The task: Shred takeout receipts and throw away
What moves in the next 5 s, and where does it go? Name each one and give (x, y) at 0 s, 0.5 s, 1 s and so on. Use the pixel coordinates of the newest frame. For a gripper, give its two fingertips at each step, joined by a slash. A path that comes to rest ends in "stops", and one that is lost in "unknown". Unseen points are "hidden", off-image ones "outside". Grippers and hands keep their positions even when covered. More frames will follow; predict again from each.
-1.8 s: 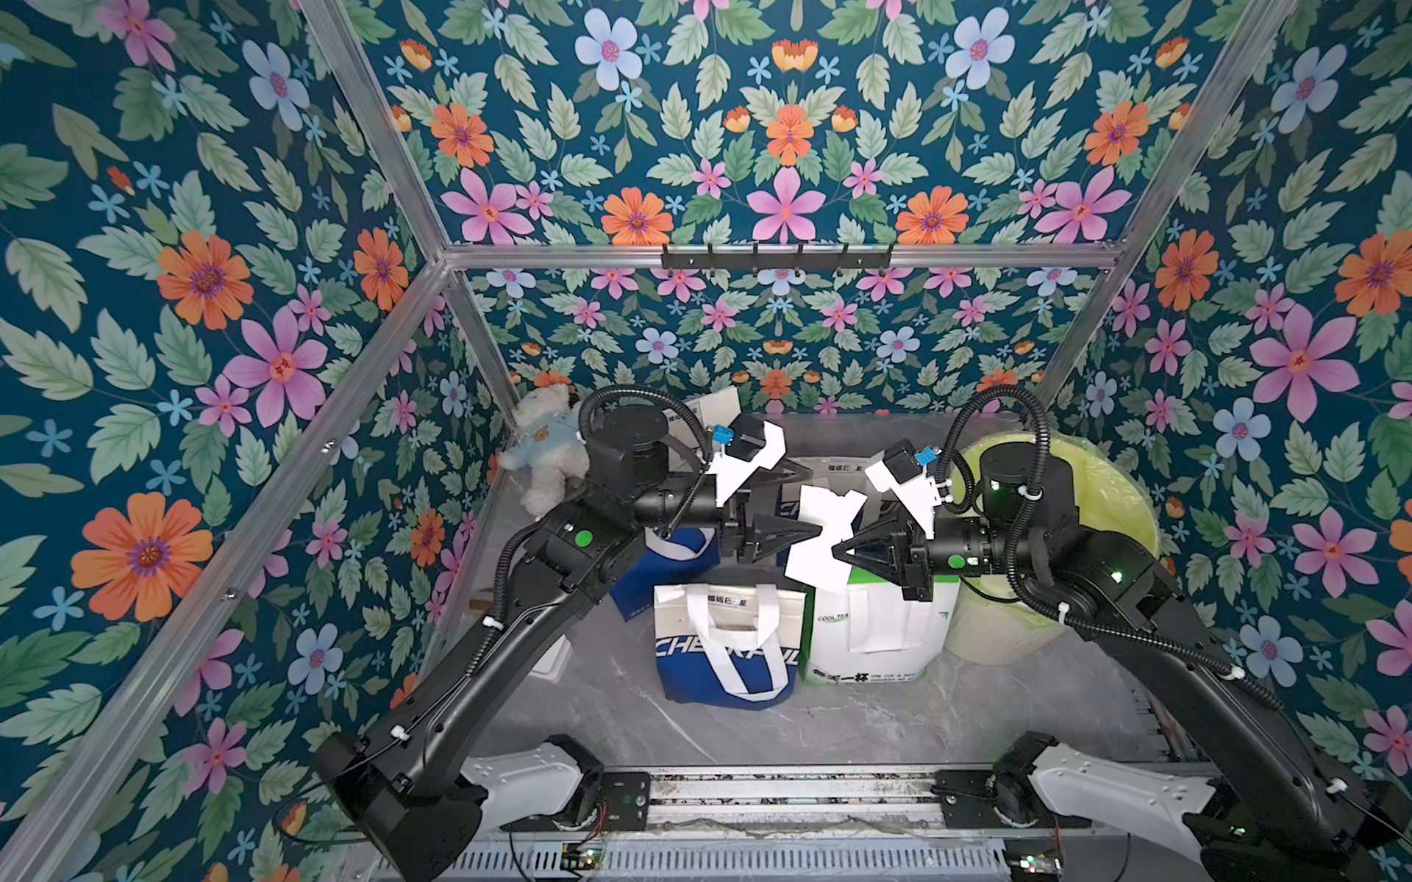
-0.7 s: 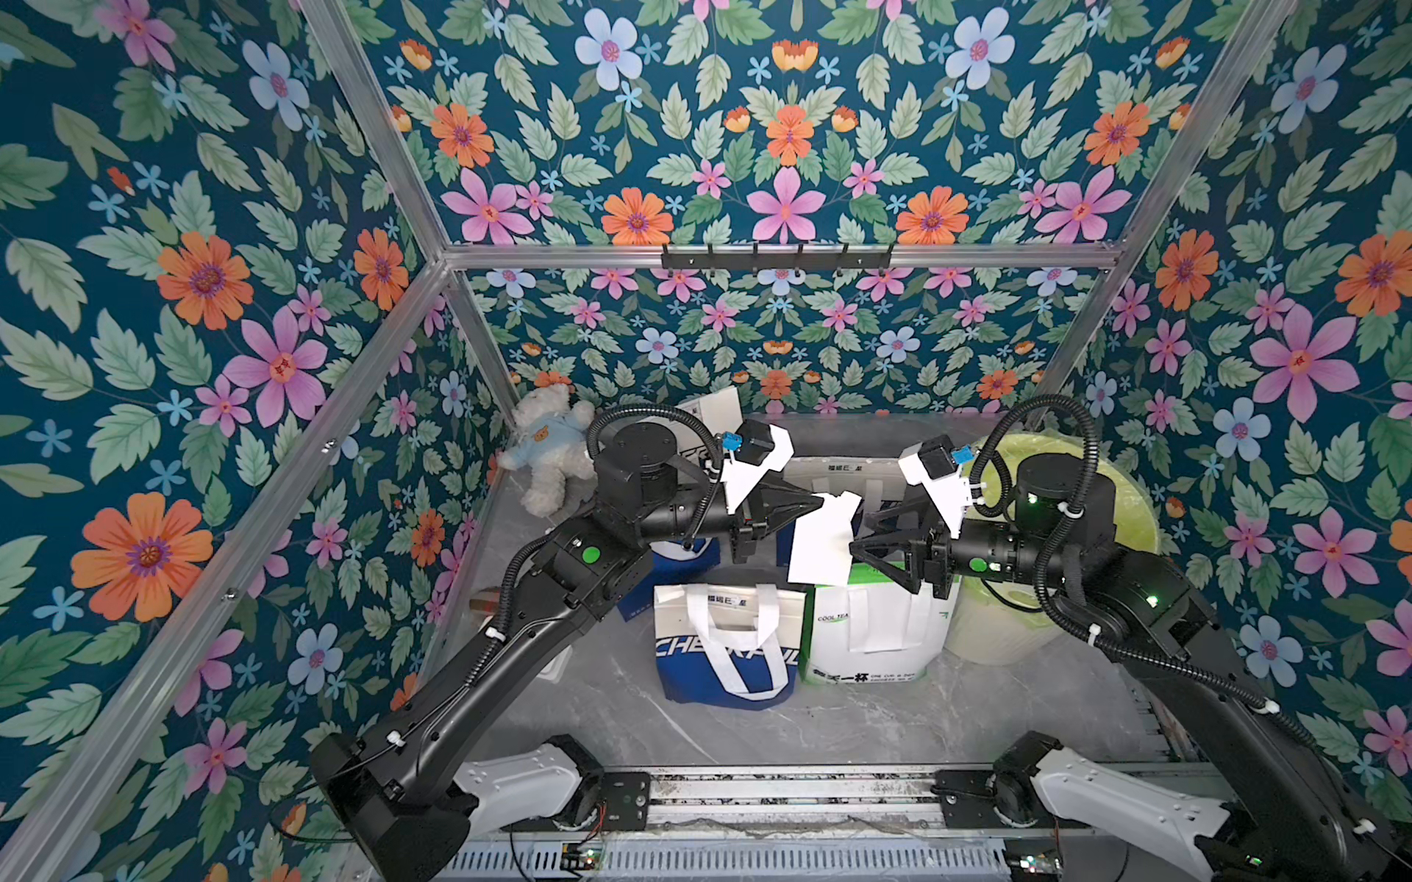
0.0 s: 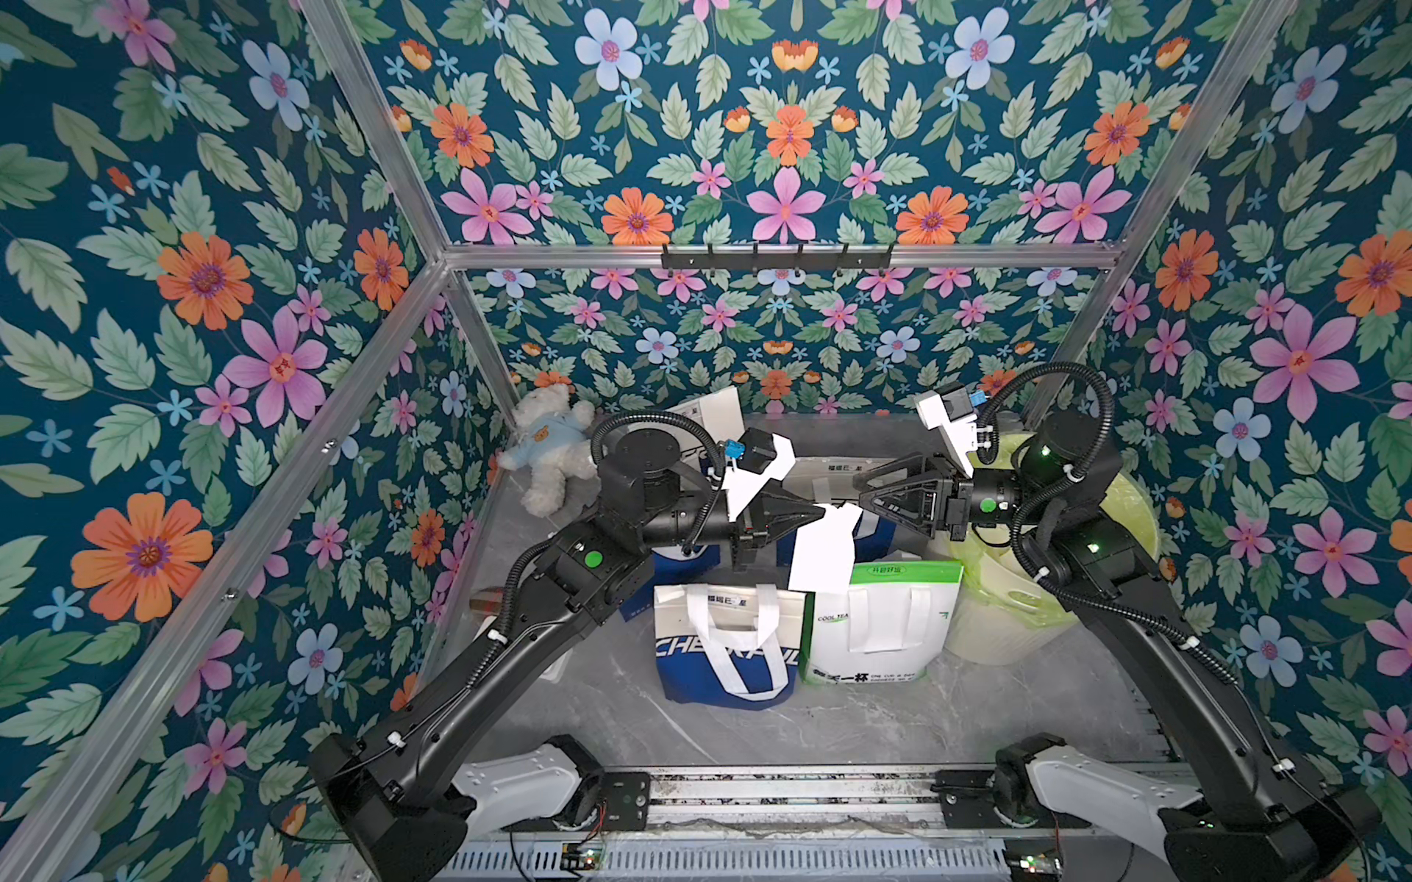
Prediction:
white paper receipt: (825, 549) (827, 551) (829, 559) (831, 565) (834, 567) (834, 567) (834, 558) (837, 554) (846, 567) (851, 574) (853, 578)
robot's left gripper: (825, 512)/(825, 512) (830, 512)/(830, 512) (830, 513)/(830, 514) (829, 513)/(829, 513) (831, 500)/(837, 521) (844, 510)/(844, 512) (840, 515)/(840, 516) (843, 492)/(860, 529) (846, 489)/(867, 538) (864, 519)/(868, 532) (868, 529)/(868, 529)
robot's right gripper: (861, 497)/(855, 481) (841, 522)/(837, 507) (839, 515)/(838, 510) (840, 513)/(839, 513) (842, 516)/(842, 515) (843, 513)/(843, 512) (843, 504)/(843, 503) (850, 496)/(850, 495) (854, 519)/(854, 518) (861, 520)/(861, 519) (871, 526)/(877, 512)

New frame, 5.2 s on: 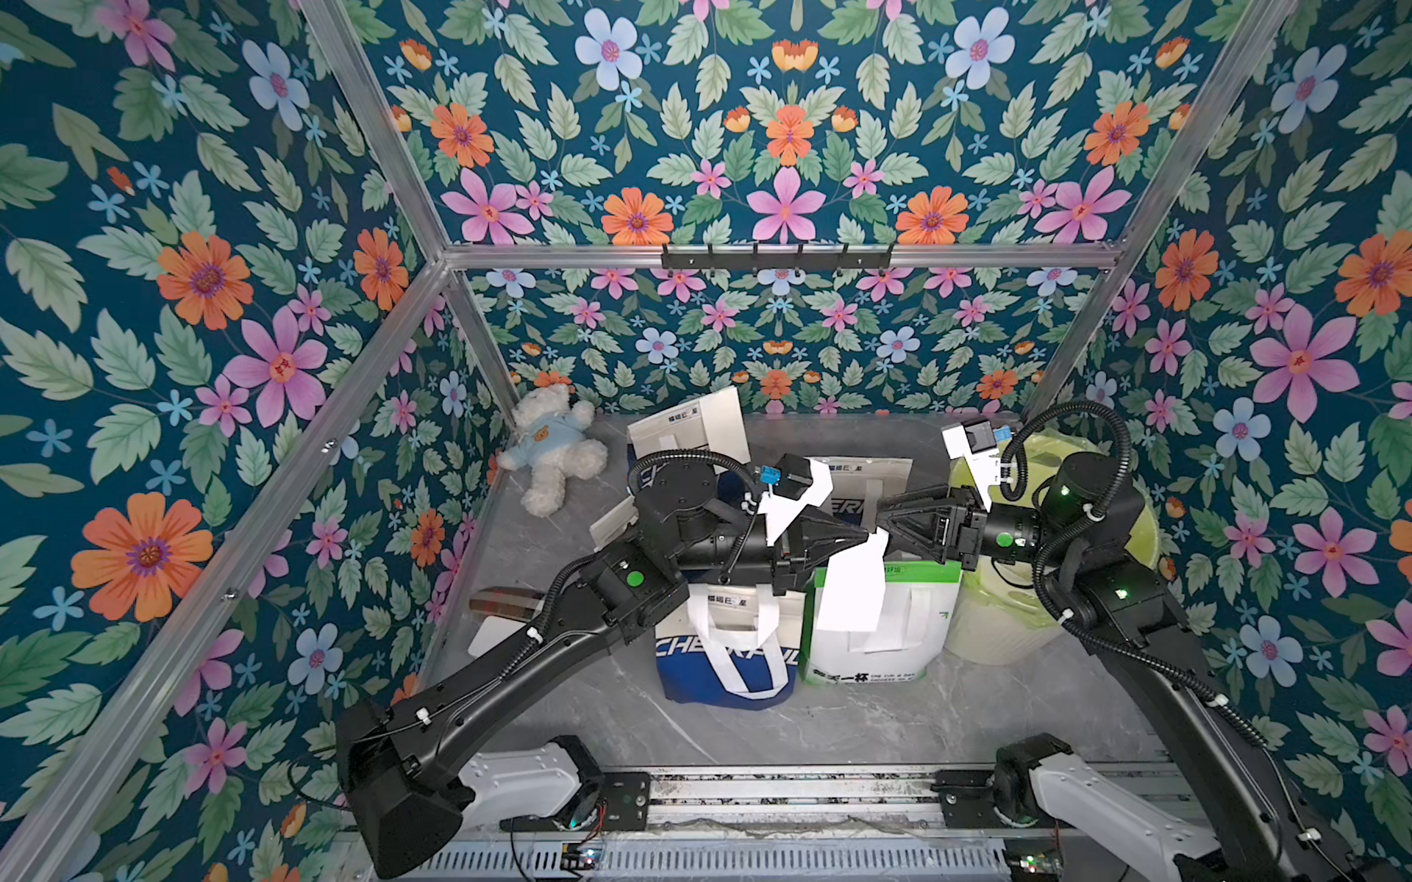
white paper receipt: (854, 580) (852, 577) (852, 577) (852, 561) (820, 527) (772, 501) (803, 506) (829, 507) (848, 505) (858, 518) (866, 540)
torn white receipt strip: hidden hidden hidden hidden hidden (955, 523) (1017, 539) (1006, 536) hidden hidden hidden
robot's left gripper: (868, 534)/(868, 535) (864, 526)/(864, 527) (866, 522)/(866, 522) (860, 525)/(860, 525) (825, 500)/(825, 501) (742, 465)/(742, 465) (797, 465)/(797, 465) (809, 465)/(809, 465) (814, 453)/(814, 453) (828, 452)/(828, 452) (814, 436)/(850, 475)
robot's right gripper: (878, 516)/(879, 504) (882, 534)/(872, 521) (869, 532)/(868, 530) (869, 514)/(869, 514) (885, 500)/(886, 500) (997, 478)/(999, 479) (1081, 524)/(1086, 527) (987, 487)/(1016, 494) (914, 517)/(909, 491) (872, 512)/(872, 500) (875, 508)/(875, 507)

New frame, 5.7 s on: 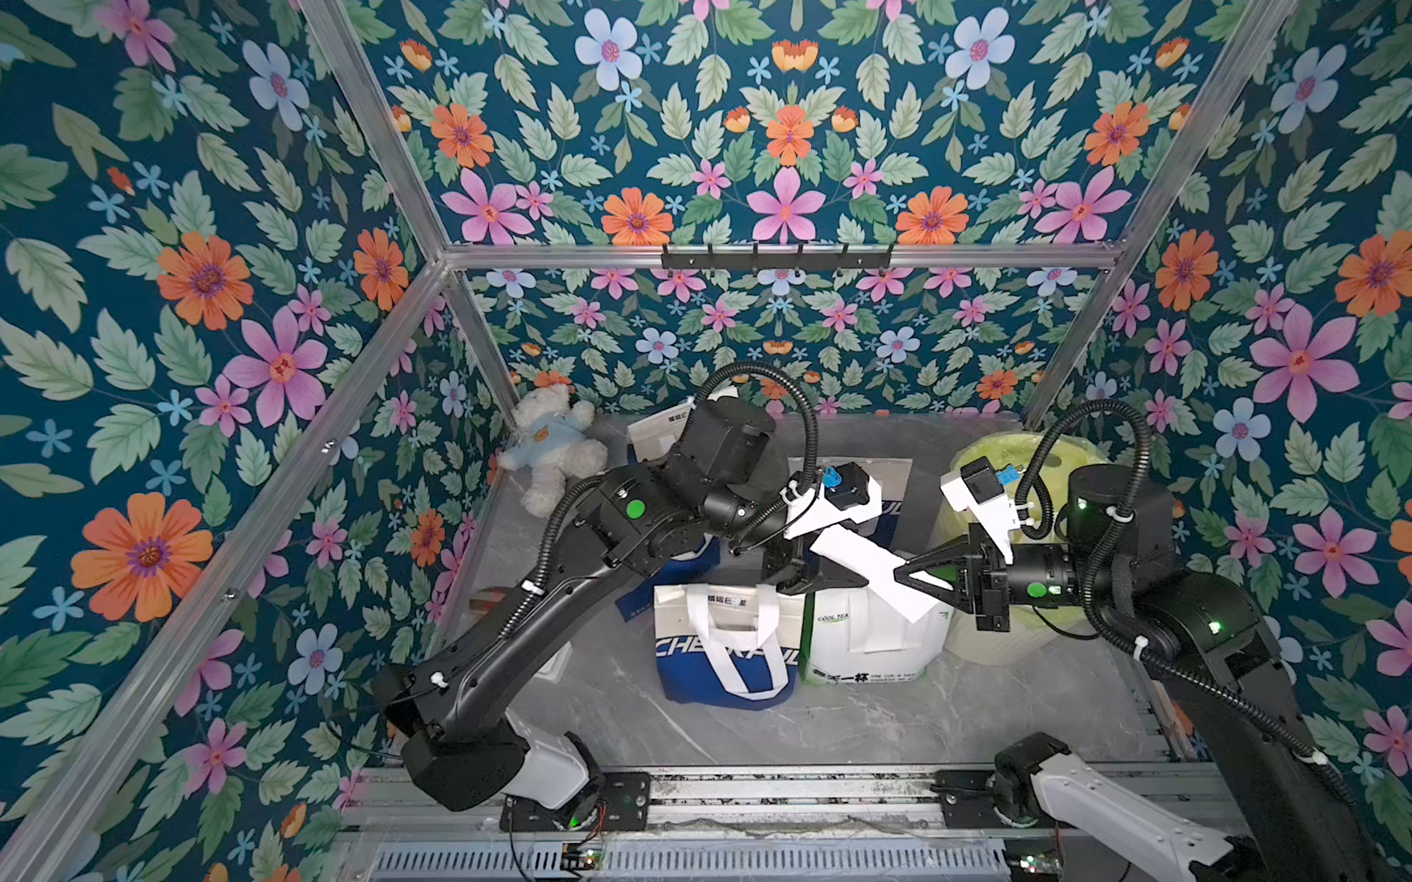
robot's left gripper: (868, 529)/(868, 584) (878, 551)/(874, 589) (879, 531)/(881, 577) (877, 516)/(883, 573) (886, 537)/(886, 575) (885, 552)/(884, 574) (882, 564)/(882, 564) (879, 564)/(879, 564) (882, 561)/(882, 561) (881, 561)/(881, 561) (879, 549)/(879, 549)
robot's right gripper: (895, 573)/(895, 572) (893, 575)/(894, 574) (891, 570)/(891, 568) (889, 572)/(889, 571) (892, 577)/(892, 576) (892, 577)/(892, 575) (893, 577)/(894, 575) (891, 568)/(892, 561) (885, 559)/(886, 555) (882, 558)/(883, 557) (882, 540)/(882, 540)

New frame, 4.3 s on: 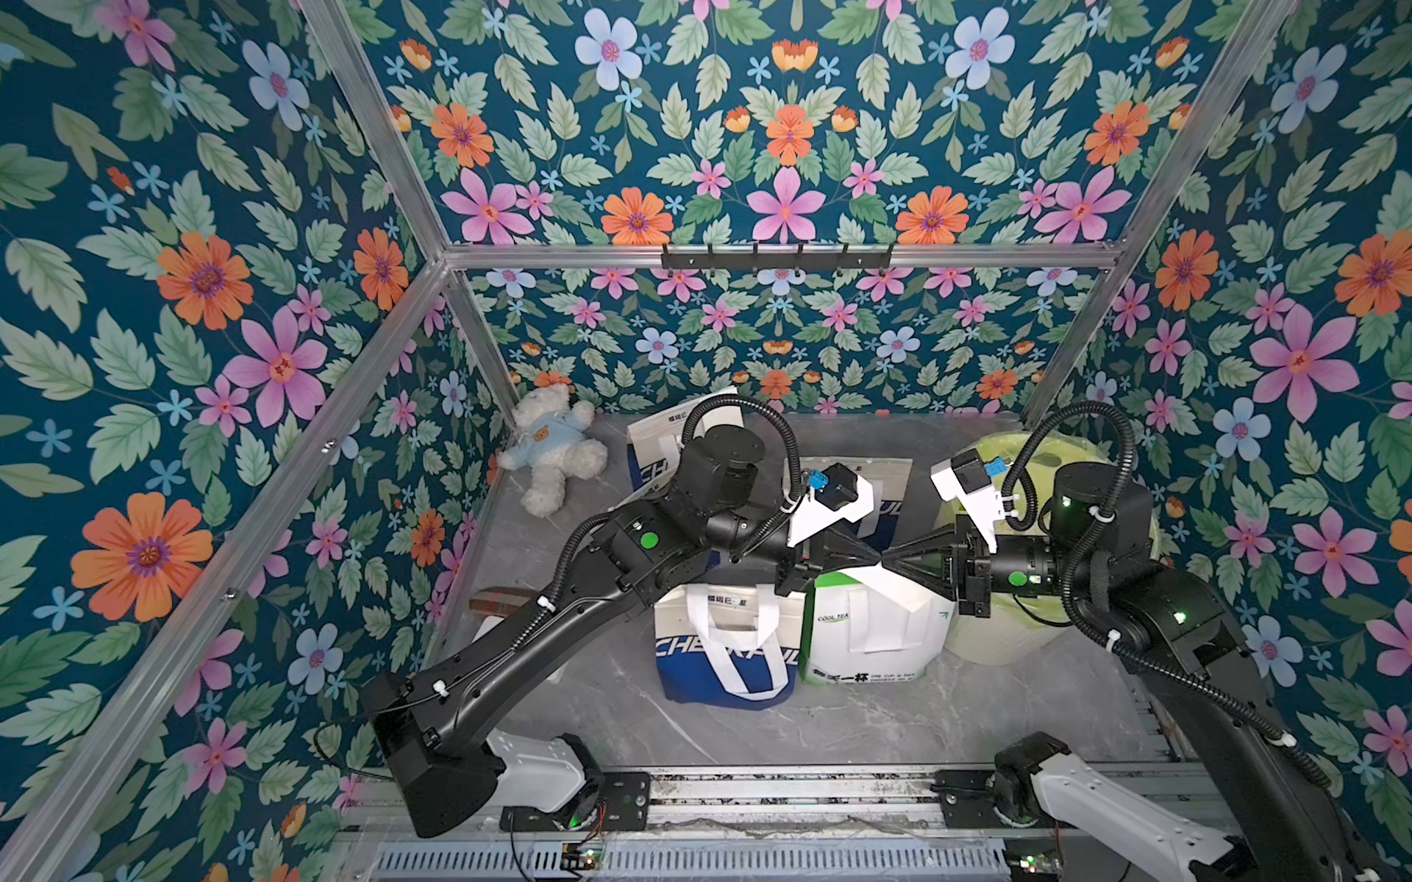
white paper receipt: (887, 580) (896, 576) (867, 551) (927, 501) (964, 492) (986, 510) (1008, 528) (1017, 536) hidden hidden (1028, 516)
small torn receipt scrap: hidden hidden (916, 551) (979, 537) (1008, 535) (1016, 542) (1023, 549) (1026, 551) hidden hidden (1039, 529)
robot's left gripper: (881, 561)/(881, 562) (878, 558)/(878, 559) (869, 537)/(869, 538) (911, 472)/(912, 472) (999, 451)/(999, 451) (1035, 471)/(1070, 521) (989, 411)/(1026, 480) (731, 364)/(768, 401) (664, 379)/(697, 410) (682, 413)/(700, 433) (678, 415)/(702, 441)
robot's right gripper: (883, 560)/(883, 557) (880, 547)/(880, 547) (909, 517)/(910, 517) (1030, 495)/(1031, 495) (1039, 497)/(1098, 517) (1094, 509)/(1155, 530) (1035, 494)/(1087, 505) (897, 443)/(923, 444) (779, 402)/(807, 404) (751, 397)/(777, 397) (755, 402)/(785, 398)

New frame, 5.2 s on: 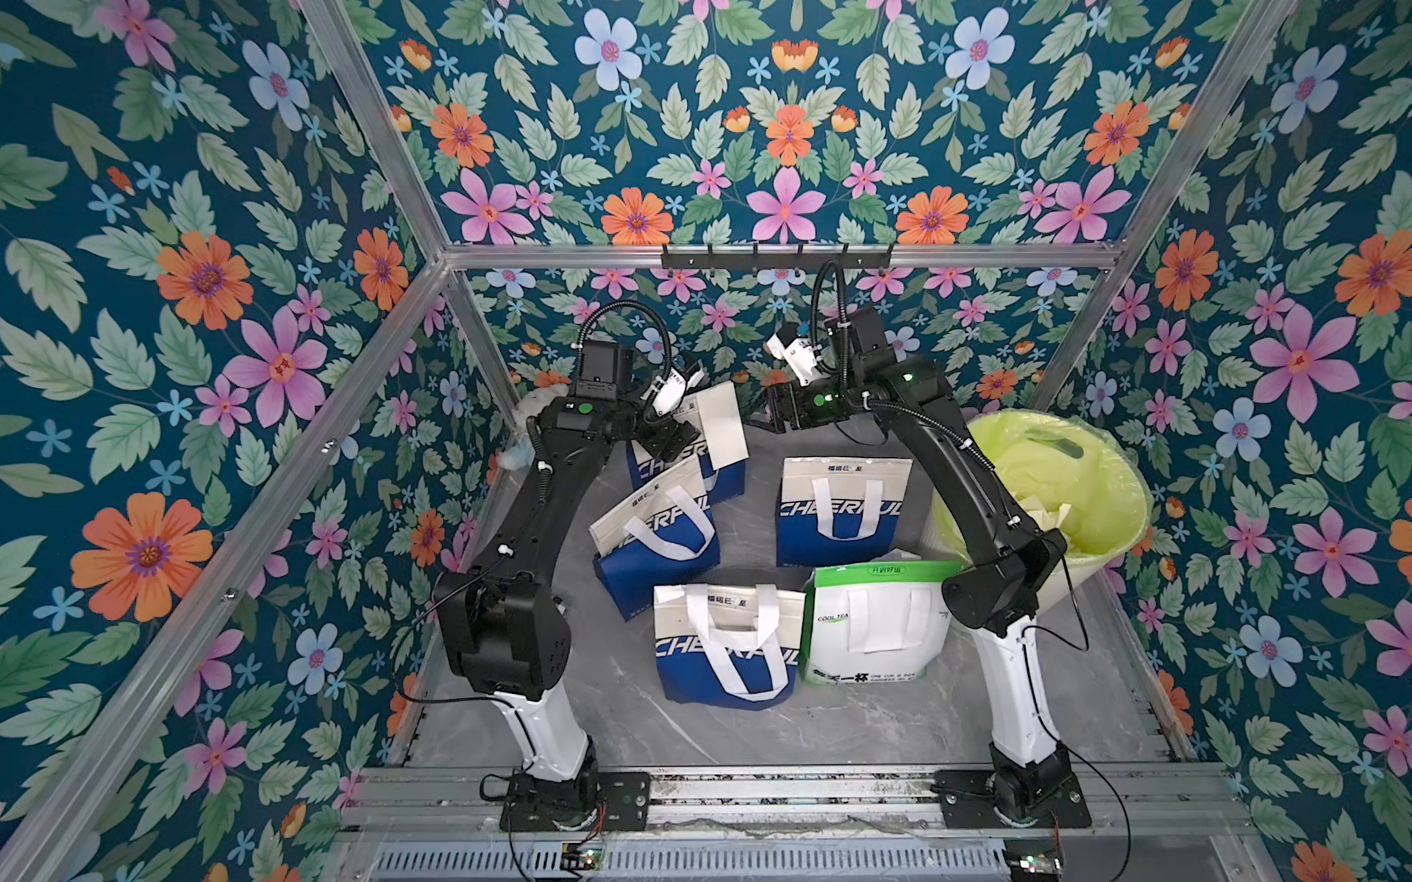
second white paper receipt: (721, 426) (721, 428) (721, 428) (730, 450) (743, 461) (745, 459) (744, 460) (746, 461) (748, 461) (758, 461) (767, 451)
blue and white takeout bag with receipt: (688, 454) (688, 456) (688, 456) (693, 461) (707, 471) stops
robot's left gripper: (668, 404)/(698, 434) (660, 387)/(692, 419) (657, 375)/(691, 410) (695, 429)/(709, 449) (712, 443)/(713, 444) (713, 444)/(713, 445) (712, 446)/(712, 447) (714, 446)/(714, 447) (716, 447)/(717, 448) (714, 454)/(715, 454) (715, 459)/(716, 460)
robot's right gripper: (744, 415)/(773, 411) (726, 422)/(756, 417) (722, 417)/(753, 413) (728, 426)/(758, 422) (738, 438)/(771, 432) (716, 447)/(744, 439) (727, 452)/(763, 442) (719, 456)/(754, 445) (739, 449)/(753, 444) (745, 438)/(747, 438) (759, 420)/(760, 420)

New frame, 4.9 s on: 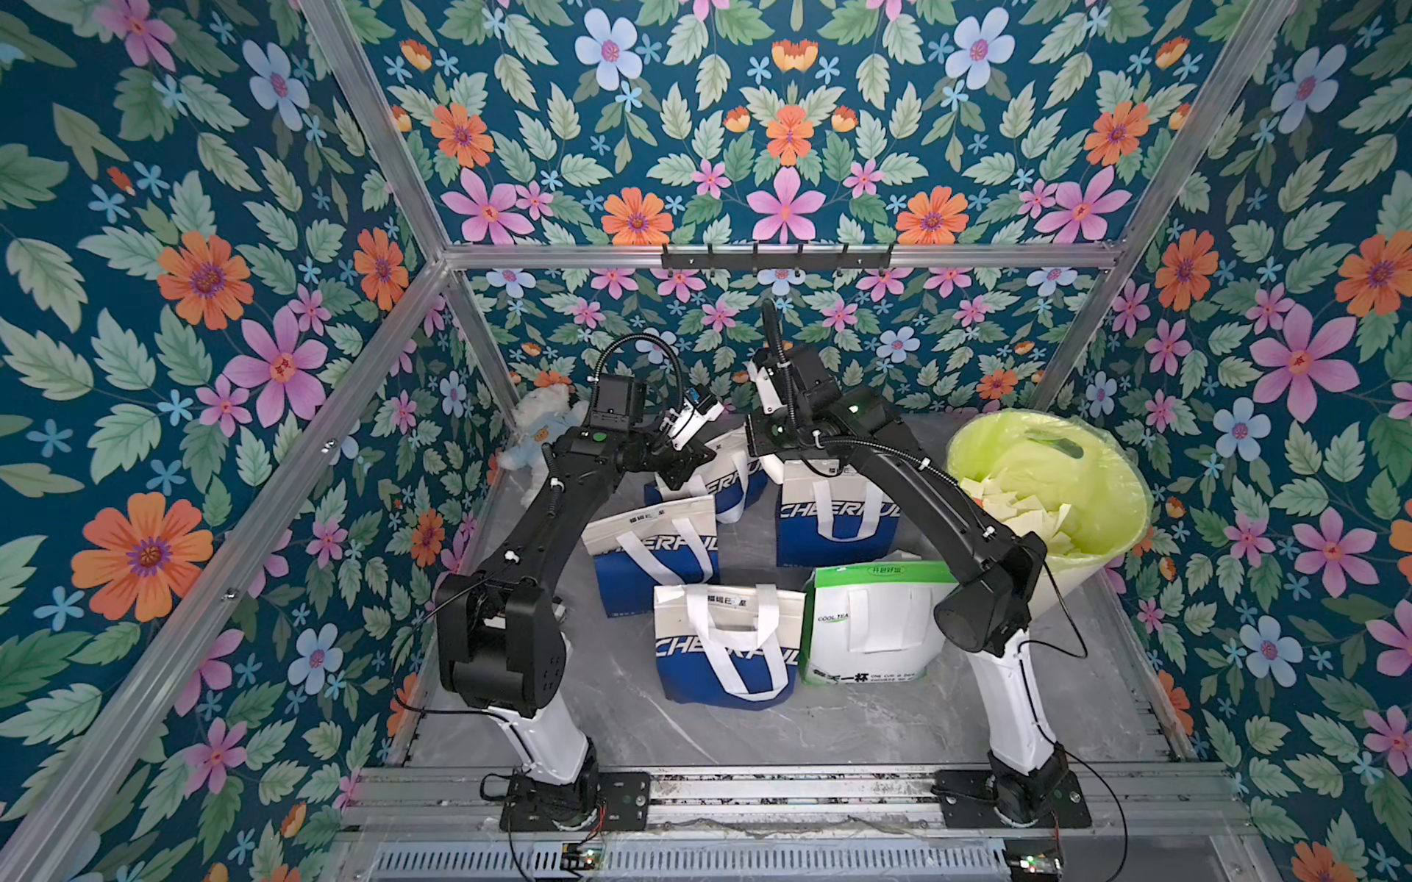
second white paper receipt: (766, 452) (771, 445) (765, 454) (740, 465) (735, 471) (735, 474) (735, 476) (748, 472) (766, 443) (802, 463) (839, 484)
blue and white takeout bag with receipt: (708, 478) (708, 480) (701, 481) (701, 481) (702, 482) (699, 483) (697, 483) (693, 485) (686, 483) stops
robot's left gripper: (715, 456)/(716, 456) (717, 462)/(717, 462) (710, 456)/(711, 456) (707, 452)/(708, 452) (712, 456)/(713, 456) (714, 462)/(714, 463) (715, 463)/(716, 464) (719, 472)/(719, 472) (699, 461)/(719, 481) (679, 416)/(722, 449) (767, 405)/(788, 456)
robot's right gripper: (753, 429)/(754, 429) (762, 408)/(763, 408) (776, 402)/(777, 402) (753, 415)/(775, 414) (720, 446)/(752, 440) (723, 450)/(750, 446) (729, 445)/(730, 445) (752, 432)/(753, 432) (771, 400)/(771, 400) (807, 398)/(808, 398) (832, 440)/(833, 439)

